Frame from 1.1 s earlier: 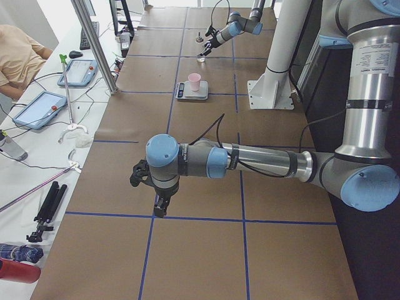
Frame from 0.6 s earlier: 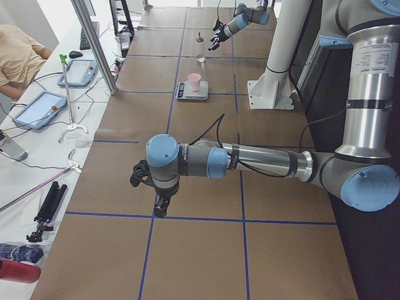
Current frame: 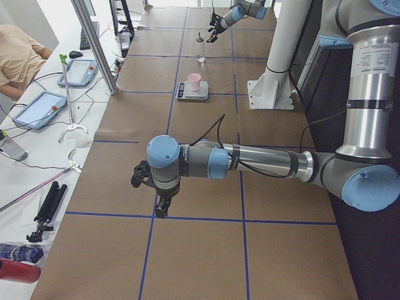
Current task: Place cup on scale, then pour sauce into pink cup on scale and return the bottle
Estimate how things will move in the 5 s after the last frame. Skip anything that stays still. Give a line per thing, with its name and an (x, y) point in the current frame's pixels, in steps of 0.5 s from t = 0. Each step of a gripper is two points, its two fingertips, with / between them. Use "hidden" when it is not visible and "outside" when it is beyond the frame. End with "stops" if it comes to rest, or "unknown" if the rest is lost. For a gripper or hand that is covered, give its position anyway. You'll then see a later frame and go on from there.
right gripper: (212, 43)/(207, 41) (206, 24)/(203, 23) (201, 7)/(199, 6) outside outside outside outside outside outside outside outside

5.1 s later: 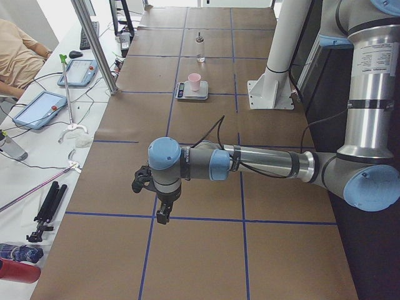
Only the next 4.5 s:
left gripper: (161, 224)/(163, 220) (162, 225)/(164, 221) (164, 226)/(166, 223) (164, 227)/(166, 223) (164, 227)/(166, 223) (164, 227)/(166, 223) (164, 227)/(166, 223) (165, 227)/(167, 223) (168, 229)/(170, 226) (170, 230)/(171, 227)

